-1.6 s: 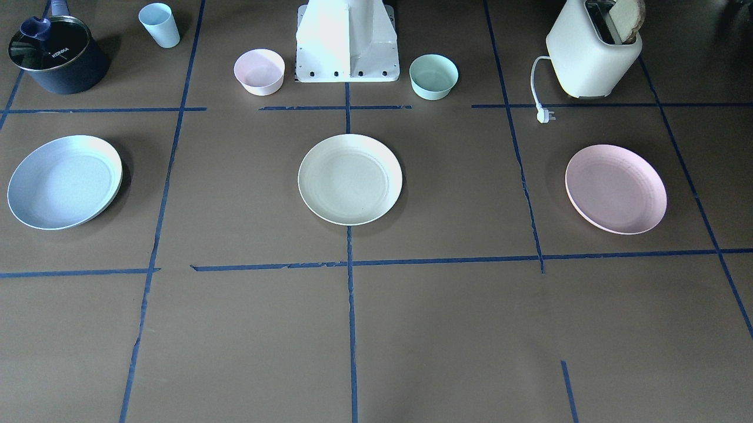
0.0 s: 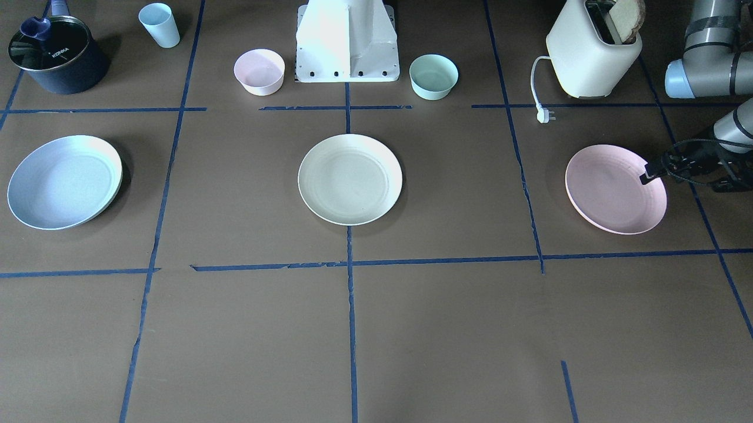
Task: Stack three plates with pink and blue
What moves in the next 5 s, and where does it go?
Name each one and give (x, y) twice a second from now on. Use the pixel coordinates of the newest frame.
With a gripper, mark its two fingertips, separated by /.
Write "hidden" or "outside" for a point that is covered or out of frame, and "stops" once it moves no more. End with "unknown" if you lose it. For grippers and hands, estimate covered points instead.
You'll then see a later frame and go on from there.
pink plate: (615, 189) (602, 196) (566, 198) (480, 188) (393, 179) (349, 175) stops
light blue plate: (65, 182) (65, 182) (65, 182) (65, 182) (65, 182) (65, 182) (65, 182) (67, 185) (70, 187) (144, 184) (234, 178)
robot's left gripper: (673, 181)/(641, 182) (656, 187)/(640, 188) (619, 200)/(618, 200) (494, 182)/(492, 182) (403, 167)/(401, 166) (414, 170)/(389, 160) (465, 172)/(430, 157) (475, 173)/(439, 159) (475, 171)/(440, 157) (480, 170)/(445, 154) (491, 169)/(455, 153)
robot's right gripper: outside outside outside outside outside outside outside (27, 205)/outside (29, 205)/(20, 206) (67, 209)/(65, 210) (212, 200)/(210, 201)

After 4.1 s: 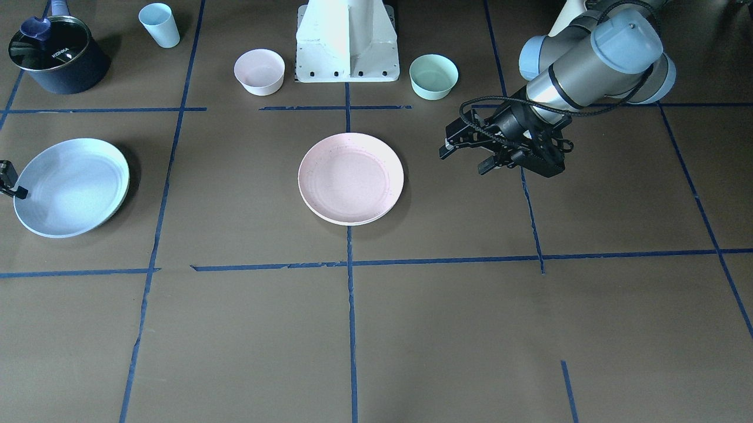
light blue plate: (71, 188) (161, 183) (251, 177) (341, 172) (351, 174) stops
robot's left gripper: (476, 171)/(440, 157) (484, 169)/(448, 153) (491, 169)/(456, 154) (491, 171)/(455, 155) (495, 174)/(459, 160) (573, 210)/(536, 197) outside/(704, 211) outside outside outside outside
robot's right gripper: (29, 205)/(24, 206) (90, 209)/(88, 210) (237, 196)/(236, 196) (300, 177)/(298, 177) (307, 174)/(285, 178) (171, 199)/(134, 205) (2, 204)/outside outside outside outside outside

